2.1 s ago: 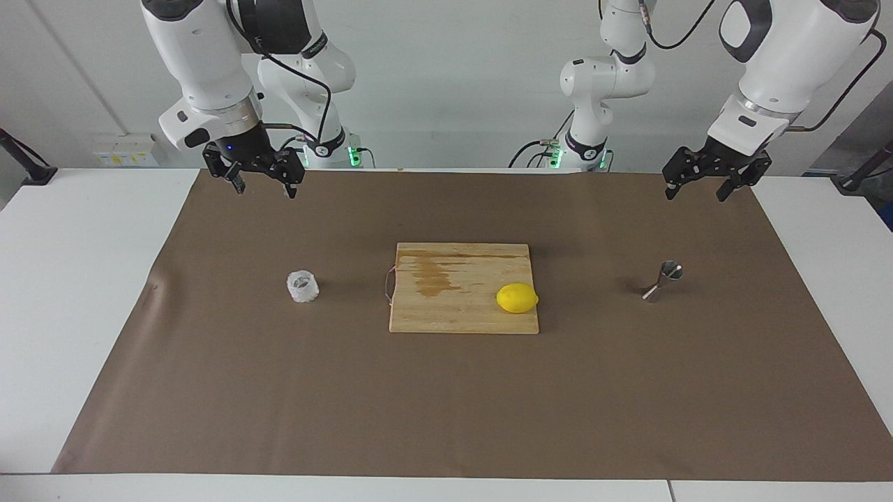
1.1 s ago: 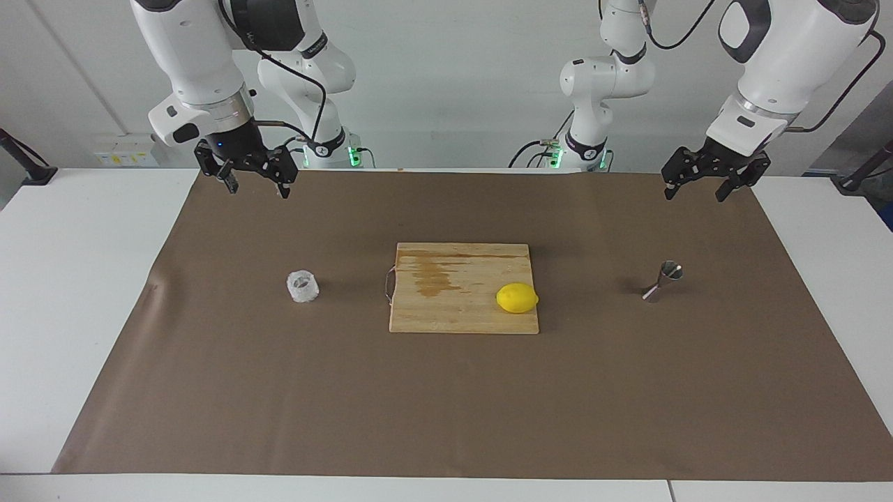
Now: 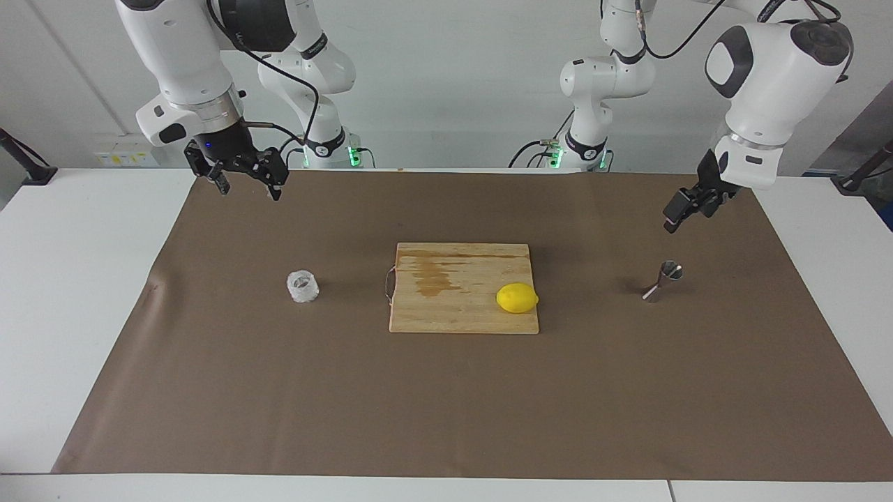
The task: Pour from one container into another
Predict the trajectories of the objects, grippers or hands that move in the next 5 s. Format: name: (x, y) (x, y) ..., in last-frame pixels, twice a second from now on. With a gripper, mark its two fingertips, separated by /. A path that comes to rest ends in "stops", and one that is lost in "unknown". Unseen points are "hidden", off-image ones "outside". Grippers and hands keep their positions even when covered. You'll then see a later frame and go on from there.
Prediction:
metal jigger: (663, 280) (663, 280) (663, 280) (663, 280) (663, 280) (663, 281) (663, 282) (660, 284) (619, 278) (536, 265) (474, 259)
robot's left gripper: (672, 228)/(707, 214) (678, 256)/(689, 229) (685, 282)/(681, 251) (674, 290)/(669, 259) (675, 294)/(670, 263) (672, 292)/(668, 270) (670, 290)/(668, 275) (670, 290)/(668, 276) (627, 282)/(626, 268) (543, 272)/(541, 257) (473, 262)/(473, 248)

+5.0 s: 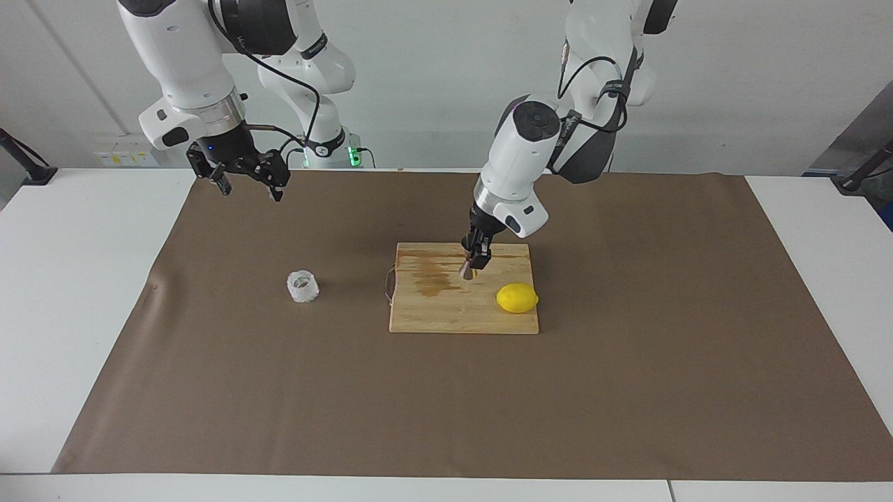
metal jigger: (469, 258) (444, 265) (437, 268) stops
robot's left gripper: (470, 263)/(470, 249) (437, 273)/(438, 259) (433, 272)/(434, 259) (433, 275)/(435, 262) (433, 276)/(434, 264) (433, 282)/(436, 254) (442, 281)/(445, 250) (474, 269)/(481, 238) (531, 280)/(543, 249) (595, 265)/(618, 240) (641, 242)/(681, 230)
robot's right gripper: (230, 192)/(277, 197) (230, 192)/(277, 197) (230, 192)/(278, 197) (230, 192)/(278, 197) (231, 192)/(278, 198) (231, 192)/(278, 198) (231, 193)/(279, 199) (232, 195)/(280, 200) (235, 207)/(285, 205) (245, 230)/(292, 217) (257, 261)/(297, 238)

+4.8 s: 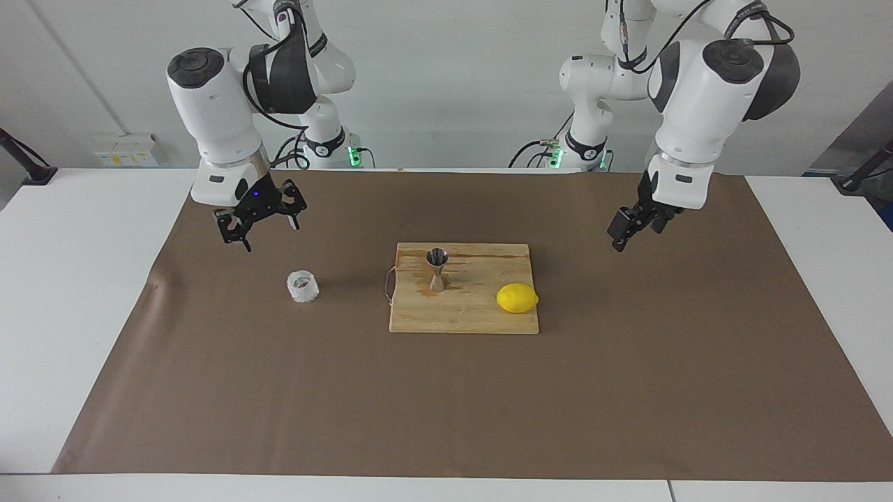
small translucent cup: (303, 286) (303, 286) (303, 286) (303, 286) (303, 286) (304, 286) (307, 286) (313, 287) (324, 288) (340, 281) (365, 270)
robot's left gripper: (621, 247)/(657, 230) (661, 234)/(708, 232) (673, 216)/(723, 219) (676, 200)/(725, 204) stops
robot's right gripper: (251, 248)/(294, 228) (261, 281)/(294, 254) (275, 294)/(296, 262) (290, 300)/(304, 268) (289, 300)/(302, 269) (295, 302)/(306, 274) (301, 298)/(307, 282) (305, 301)/(312, 285) (319, 301)/(326, 284) (334, 294)/(342, 278) (356, 284)/(364, 268)

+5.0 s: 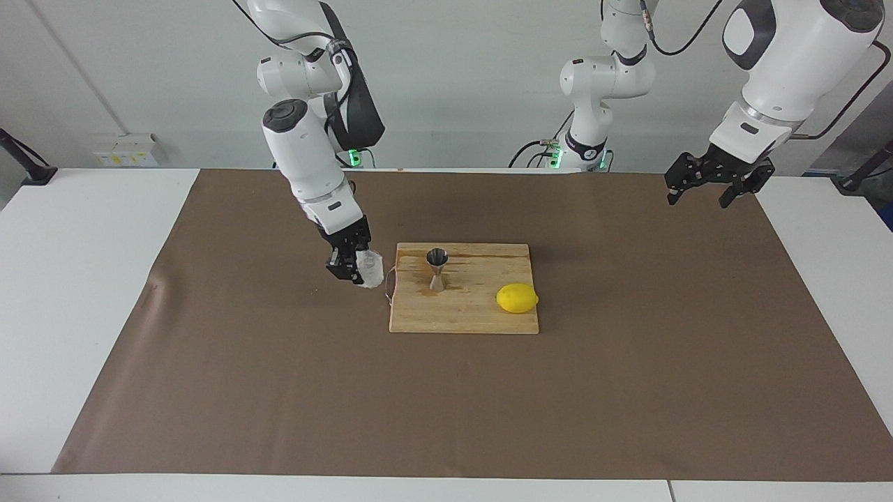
small translucent cup: (367, 269) (391, 267) (411, 265) (419, 263) (419, 264) (419, 263) stops
robot's right gripper: (359, 283)/(367, 267) (389, 276)/(396, 261) (402, 277)/(406, 262) (410, 273)/(412, 259) (409, 275)/(409, 261) (413, 272)/(412, 261) (411, 271)/(408, 261) (410, 269)/(406, 259) (409, 268)/(405, 259) (413, 266)/(409, 257) (417, 264)/(412, 257)

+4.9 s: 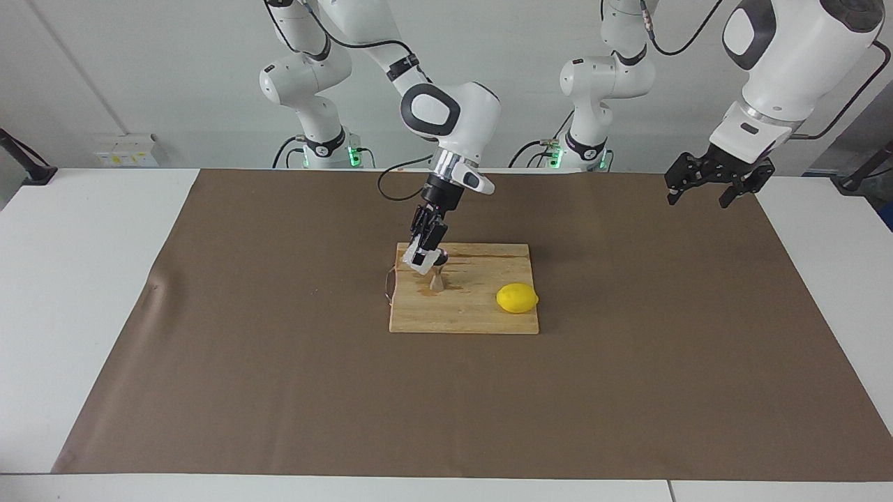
small translucent cup: (421, 257) (420, 257) (418, 255) (417, 255) (421, 255) (421, 255) (419, 257) (418, 258) (412, 259) (396, 264) (369, 271)
robot's right gripper: (416, 264)/(412, 257) (414, 263)/(410, 257) (412, 262)/(407, 256) (412, 262)/(407, 256) (416, 262)/(411, 257) (416, 262)/(411, 257) (415, 263)/(411, 258) (410, 265)/(408, 259) (407, 265)/(408, 258) (385, 272)/(389, 263) (360, 283)/(366, 269)

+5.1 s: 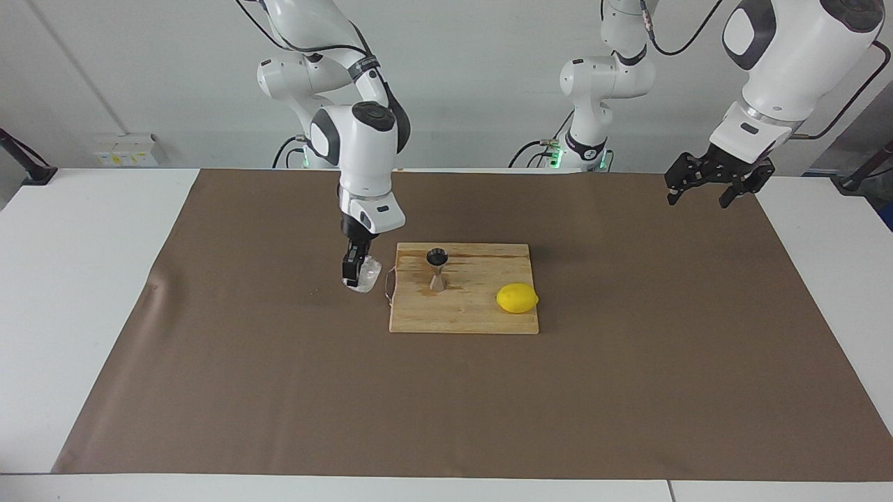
small translucent cup: (363, 273) (337, 279) (324, 284) (318, 285) stops
robot's right gripper: (353, 285)/(359, 271) (328, 291)/(336, 275) (317, 295)/(326, 279) (308, 299)/(316, 282) (309, 299)/(316, 282) (304, 304)/(317, 273) (295, 303)/(311, 272) (272, 293)/(296, 262) (231, 261)/(275, 239) (213, 228)/(266, 224) (212, 204)/(261, 211)

